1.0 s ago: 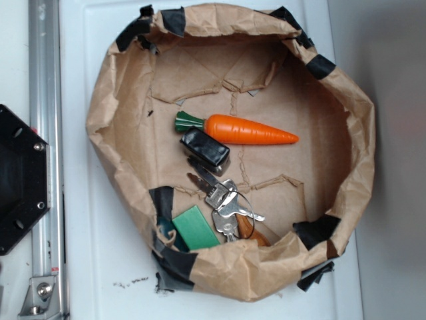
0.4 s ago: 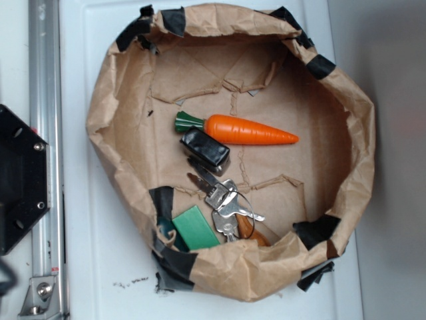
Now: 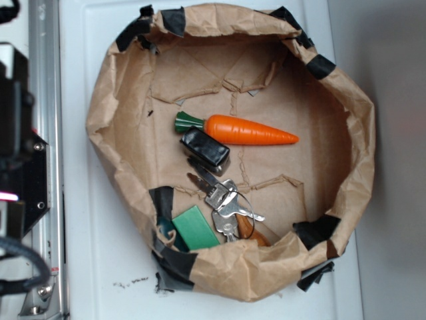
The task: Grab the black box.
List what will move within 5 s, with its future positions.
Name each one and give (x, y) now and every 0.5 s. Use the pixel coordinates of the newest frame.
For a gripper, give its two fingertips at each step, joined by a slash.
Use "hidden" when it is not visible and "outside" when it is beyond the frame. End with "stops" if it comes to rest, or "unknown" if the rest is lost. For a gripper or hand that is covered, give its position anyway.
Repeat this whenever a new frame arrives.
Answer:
black box: (206, 151) (206, 151) (206, 151) (206, 151) (206, 151) (206, 151) hidden hidden (214, 141) stops
orange toy carrot: (234, 129) (234, 129) (234, 129) (234, 129) (234, 129) (234, 129) (246, 147) (258, 147) (268, 127) stops
gripper: outside (90, 160)/(97, 93) (150, 152)/(163, 90) (150, 165)/(163, 104) (176, 137)/(193, 77) (191, 159)/(206, 102) (203, 177)/(218, 123) (207, 167)/(223, 122) (196, 150)/(214, 97) (194, 142)/(213, 86) (201, 155)/(218, 100)

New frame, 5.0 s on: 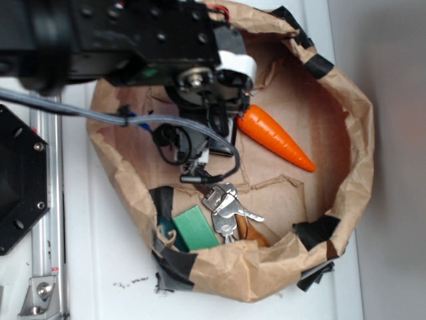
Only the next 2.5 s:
black box: (214, 139) (214, 142) hidden (207, 114) (195, 96) (222, 78)
orange toy carrot: (266, 130) (267, 133) (272, 132) (267, 134) (261, 137) (260, 138)
bunch of silver keys: (224, 203) (225, 202) (232, 202) stops
gripper: (201, 155)/(218, 100) (209, 162)/(225, 116) (213, 158)/(224, 124) (205, 136)/(214, 105) (188, 112)/(198, 79) (215, 95)/(225, 58)

